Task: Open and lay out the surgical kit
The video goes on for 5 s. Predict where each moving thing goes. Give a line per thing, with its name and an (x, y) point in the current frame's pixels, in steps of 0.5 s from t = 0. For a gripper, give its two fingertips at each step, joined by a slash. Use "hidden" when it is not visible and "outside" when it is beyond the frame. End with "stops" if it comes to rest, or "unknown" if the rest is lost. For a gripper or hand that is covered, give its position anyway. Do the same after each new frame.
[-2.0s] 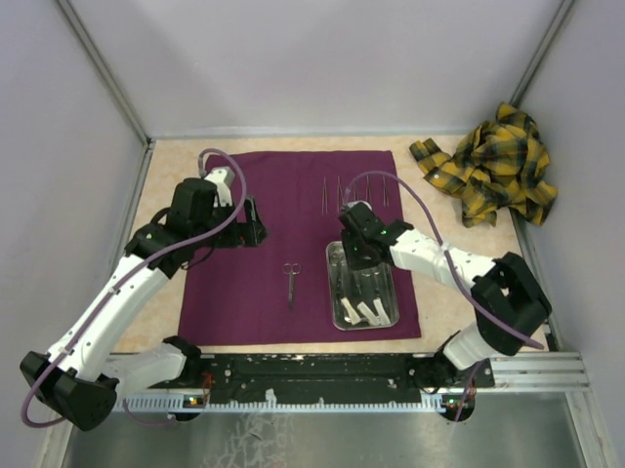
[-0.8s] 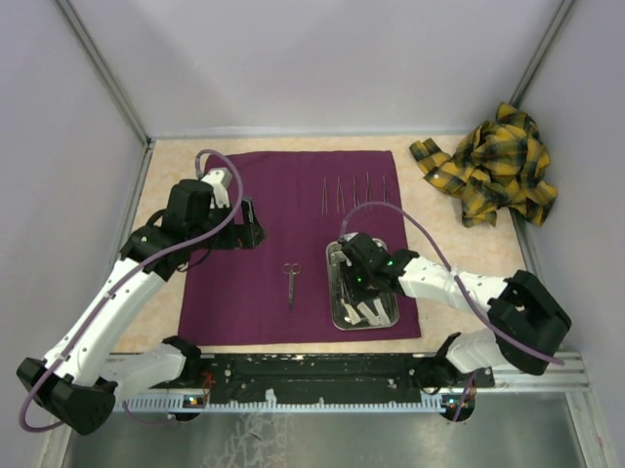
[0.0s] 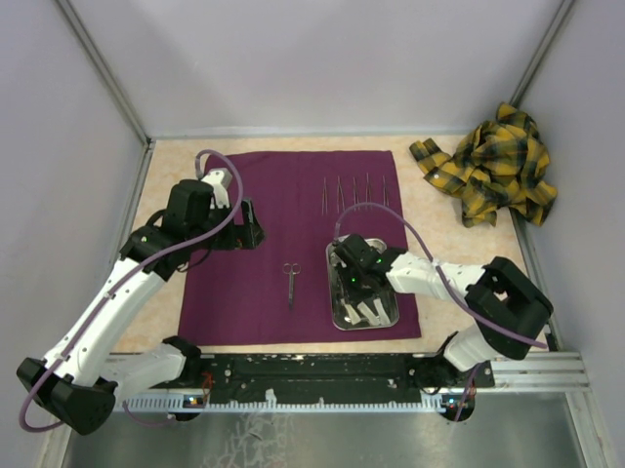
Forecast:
small white packet: (350, 311) (349, 308) (331, 269) (310, 248) (299, 243) (296, 241) stops
robot's left gripper: (232, 235)/(264, 234) (232, 234)/(264, 234) (228, 231)/(260, 231) (221, 233)/(254, 232) (219, 235)/(252, 234) (218, 235)/(251, 235) stops
robot's right gripper: (346, 300)/(349, 299) (347, 296)/(347, 296) (332, 261)/(332, 261) (305, 231)/(305, 231) (293, 232)/(293, 232) (297, 230)/(297, 230) (298, 229)/(299, 229) (297, 229)/(297, 229) (291, 231)/(291, 231) (295, 236)/(295, 236) (294, 236)/(296, 236)

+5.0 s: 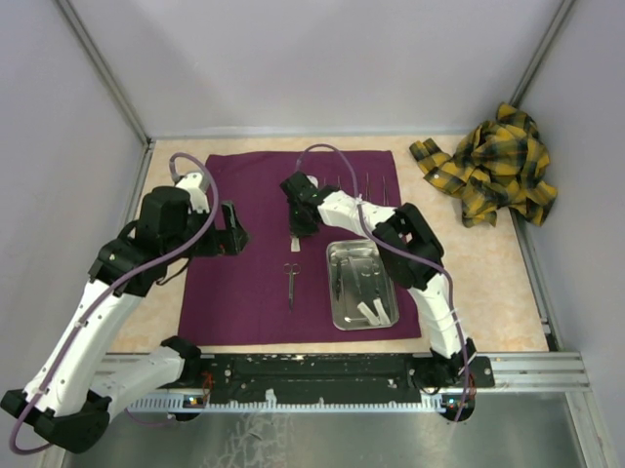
robot's left gripper: (213, 236)/(247, 236) (209, 237)/(244, 237) (208, 237)/(242, 238) (205, 234)/(240, 235) (205, 234)/(239, 236) (204, 234)/(239, 236) (204, 234)/(239, 236) stops
robot's right gripper: (293, 236)/(296, 236) (292, 236)/(296, 236) (290, 236)/(296, 236) (289, 237)/(300, 237) (296, 233)/(296, 233) (295, 239)/(295, 239) (296, 239)/(297, 239) (294, 240)/(298, 239) (290, 237)/(297, 236) (290, 231)/(304, 230) (316, 249)/(344, 247)

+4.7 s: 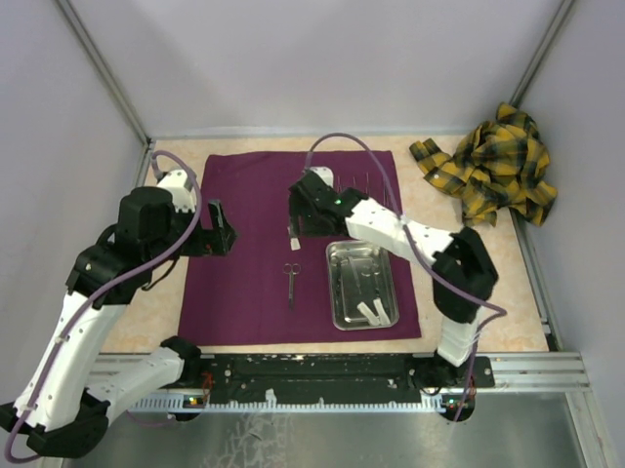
small white packet: (381, 311) (381, 311) (381, 311) (381, 311) (381, 311) (381, 311) (381, 311) (380, 311) (380, 311) (378, 306) (374, 296)
robot's left gripper: (199, 232)/(235, 232) (209, 246)/(243, 246) (229, 262)/(259, 263) (225, 274)/(254, 275) (225, 267)/(254, 268) (235, 254)/(265, 254) (241, 248)/(270, 248) (241, 247)/(271, 248) (241, 247)/(271, 248) (241, 247)/(270, 248) (238, 243)/(268, 243)
robot's right gripper: (296, 232)/(322, 230) (332, 262)/(359, 260) (343, 289)/(370, 287) (352, 302)/(378, 300) (355, 298)/(379, 296) (361, 280)/(366, 280) (374, 289)/(379, 288) (379, 296)/(384, 296) (379, 295)/(379, 295) (380, 295)/(380, 295) (375, 279)/(375, 279)

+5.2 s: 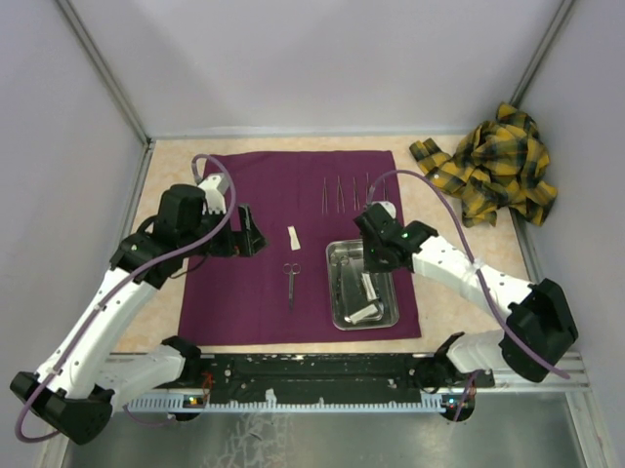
small white packet: (368, 287) (369, 287) (369, 287) (369, 287) (369, 287) (368, 287) (351, 267) (310, 242) (280, 232) (273, 236) (275, 237)
robot's left gripper: (236, 241)/(266, 241) (231, 242)/(262, 242) (230, 242)/(261, 243) (231, 242)/(262, 243) (231, 242)/(262, 243) (230, 241)/(261, 241) (228, 238)/(259, 238) stops
robot's right gripper: (371, 267)/(371, 267) (360, 257)/(363, 257) (367, 273)/(373, 272) (368, 275)/(371, 274) (369, 275)/(369, 275) (369, 273)/(369, 273) (357, 257)/(357, 257) (310, 229)/(311, 229) (280, 221)/(280, 221) (274, 227)/(274, 227) (277, 228)/(277, 228)

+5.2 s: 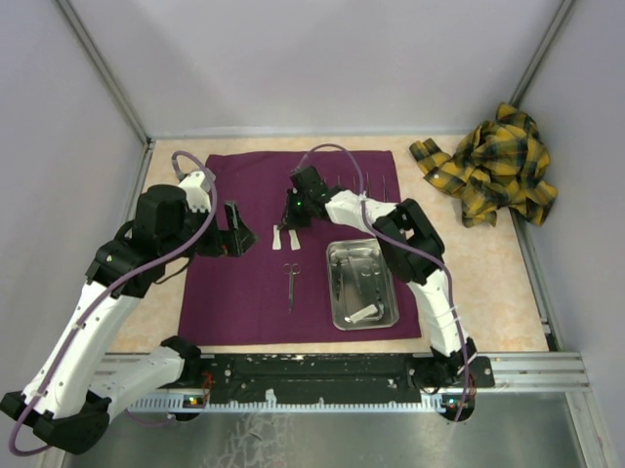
robot's right gripper: (279, 228)/(279, 228) (279, 226)/(279, 226) (279, 225)/(281, 225) (287, 219)/(289, 220) (330, 239)/(333, 239) (363, 299)/(370, 298) (369, 308)/(380, 308) (368, 310)/(374, 309) (370, 307)/(370, 307) (362, 290)/(362, 290) (358, 275)/(362, 274)

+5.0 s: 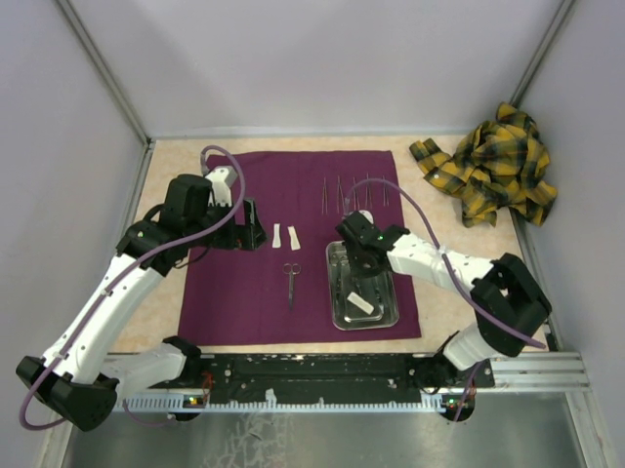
wider white packet: (360, 303) (360, 303) (360, 303) (359, 304) (358, 305) (356, 306) (357, 307) (360, 301) (347, 276) (307, 243) (281, 229)
robot's left gripper: (235, 234)/(267, 236) (235, 235)/(266, 236) (233, 234)/(265, 235) (233, 235)/(264, 236) (233, 235)/(264, 236) (232, 235)/(263, 236) (231, 236)/(263, 237) (230, 234)/(262, 235) (228, 230)/(259, 231) (223, 231)/(255, 233) (219, 233)/(251, 235)
robot's right gripper: (358, 275)/(362, 274) (363, 291)/(369, 289) (358, 294)/(368, 291) (355, 301)/(367, 296) (355, 302)/(365, 298) (358, 303)/(359, 303) (359, 304)/(359, 304) (364, 299)/(364, 299) (357, 275)/(357, 275) (308, 237)/(308, 237) (273, 225)/(273, 225)

